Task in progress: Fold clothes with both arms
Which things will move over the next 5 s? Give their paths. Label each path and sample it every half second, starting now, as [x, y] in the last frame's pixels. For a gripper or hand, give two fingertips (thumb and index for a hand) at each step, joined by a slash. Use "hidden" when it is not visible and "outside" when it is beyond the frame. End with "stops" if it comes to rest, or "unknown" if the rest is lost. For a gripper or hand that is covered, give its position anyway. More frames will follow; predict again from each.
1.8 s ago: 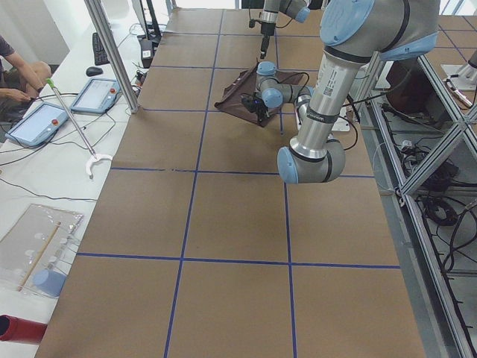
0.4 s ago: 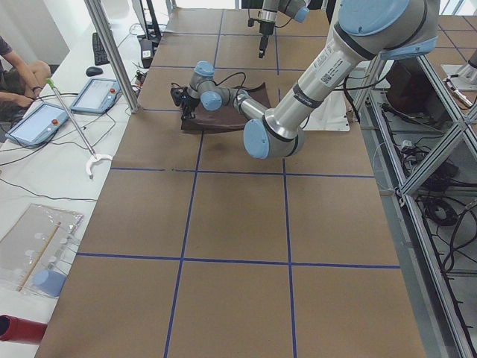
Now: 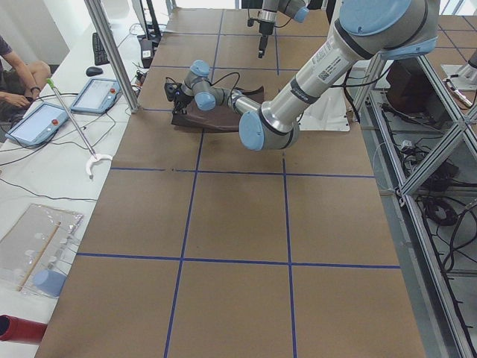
hand on the left: [25, 98]/[29, 103] [26, 98]/[30, 103] [27, 98]/[31, 103] [29, 98]/[33, 102] [29, 97]/[33, 101] [28, 96]/[32, 100] [27, 95]/[31, 99] [25, 94]/[30, 98] [23, 93]/[27, 97] [20, 92]/[24, 96] [29, 90]/[33, 94]
hand on the right: [28, 97]/[26, 102] [29, 96]/[27, 101] [30, 95]/[28, 100] [30, 94]/[29, 100] [30, 94]/[29, 99] [31, 95]/[29, 100] [32, 95]/[30, 100] [31, 95]/[30, 100] [30, 94]/[30, 99] [28, 93]/[31, 99] [33, 90]/[36, 94]
robot's left gripper: [174, 114]/[174, 114] [168, 122]/[167, 111] [179, 126]/[180, 110] [204, 115]/[205, 99] [217, 113]/[217, 97] [220, 113]/[219, 97] [223, 112]/[222, 96] [224, 110]/[223, 95] [233, 111]/[231, 95] [266, 114]/[259, 101] [271, 125]/[263, 113]
robot's right gripper: [260, 58]/[262, 56] [255, 61]/[257, 57] [249, 67]/[253, 62] [247, 81]/[250, 73] [251, 92]/[252, 83] [257, 93]/[258, 83] [255, 91]/[257, 80] [251, 85]/[252, 74] [244, 81]/[245, 71] [244, 75]/[245, 68] [245, 75]/[246, 68]

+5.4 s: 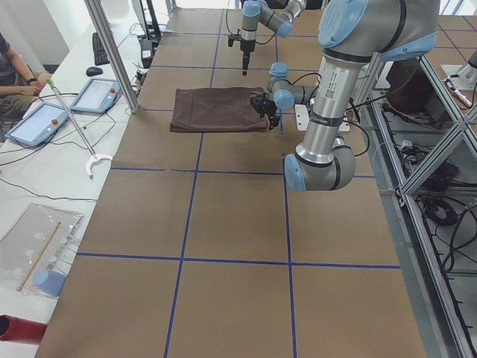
hand on the right: [37, 87]/[41, 91] [41, 85]/[45, 88] [46, 82]/[49, 86] stops
robot's left gripper: [270, 129]/[262, 118] [269, 132]/[261, 121] [268, 131]/[262, 123] [264, 127]/[264, 126] [262, 122]/[261, 122] stops
robot's right gripper: [244, 75]/[245, 68] [244, 75]/[245, 68] [244, 75]/[245, 68] [244, 75]/[245, 67] [246, 77]/[248, 70] [254, 86]/[260, 80] [255, 95]/[263, 88] [255, 96]/[262, 89] [254, 97]/[262, 89] [255, 97]/[261, 91] [256, 95]/[257, 95]

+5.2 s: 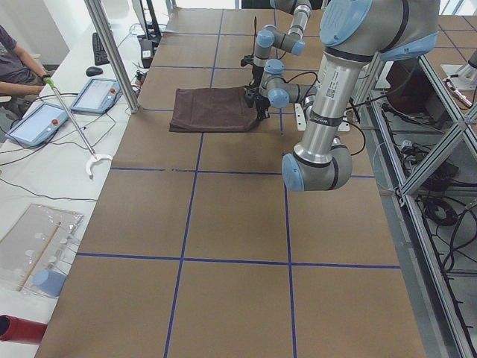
dark brown cloth: [217, 110] [229, 110] [241, 110] [244, 111] [237, 111] [229, 111] [224, 110] stops
robot's left gripper: [258, 120]/[258, 120] [261, 118]/[261, 117] [285, 113]/[285, 113] [288, 107]/[288, 106] [245, 110]/[244, 109] [201, 125]/[200, 120] [185, 135]/[183, 120] [181, 143]/[183, 126] [168, 185]/[179, 169] [167, 239]/[185, 219] [184, 272]/[200, 248]
robot's right gripper: [255, 94]/[255, 94] [258, 90]/[259, 90] [275, 85]/[275, 85] [270, 86]/[270, 85] [238, 84]/[238, 83] [207, 94]/[208, 94] [193, 86]/[202, 82] [187, 60]/[195, 54] [200, 21]/[202, 14] outside outside

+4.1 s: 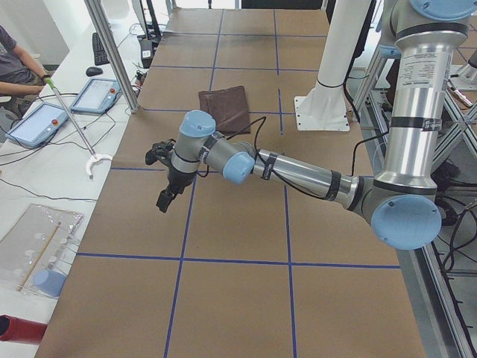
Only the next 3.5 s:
hand on the right: [48, 81]/[51, 84] [48, 81]/[51, 84] [48, 81]/[51, 84] [48, 81]/[51, 84] [48, 81]/[51, 84] outside outside [2, 79]/[6, 84]
robot's left gripper: [164, 203]/[179, 186] [174, 248]/[191, 227] [188, 275]/[203, 251] [198, 259]/[208, 234] [199, 256]/[209, 231] [200, 256]/[209, 230] [200, 257]/[209, 231] [202, 259]/[210, 233]
robot's right gripper: [207, 12]/[208, 5] outside outside outside outside [234, 0]/outside stops

